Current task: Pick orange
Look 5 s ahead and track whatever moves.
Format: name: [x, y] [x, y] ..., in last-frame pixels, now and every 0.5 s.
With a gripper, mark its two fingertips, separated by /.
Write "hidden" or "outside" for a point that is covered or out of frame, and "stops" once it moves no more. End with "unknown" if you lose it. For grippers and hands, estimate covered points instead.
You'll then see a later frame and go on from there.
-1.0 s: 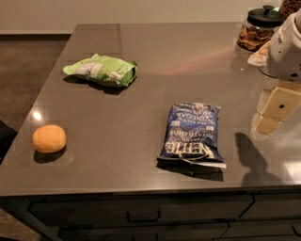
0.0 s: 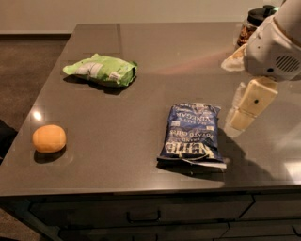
orange: [49, 139] [49, 139] [49, 139] [49, 139] [49, 139] [49, 139] [49, 139] [49, 139] [49, 139] [40, 148] [36, 151]
robot gripper: [230, 133]/[222, 66] [193, 137]/[189, 73] [153, 149]/[158, 83] [113, 163]/[125, 96] [77, 177]/[96, 109] [52, 181]/[76, 114] [30, 182]/[61, 116] [17, 181]/[52, 116] [13, 180]/[49, 115] [14, 165]/[36, 128] [14, 160]/[30, 133]

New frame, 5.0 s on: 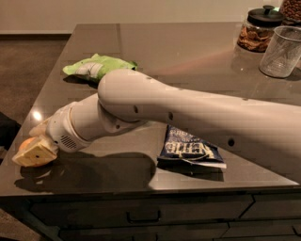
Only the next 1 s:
orange: [36, 151] [26, 143] [18, 129]
robot gripper: [14, 160]/[30, 133] [5, 151]/[20, 125] [0, 135]/[11, 110]

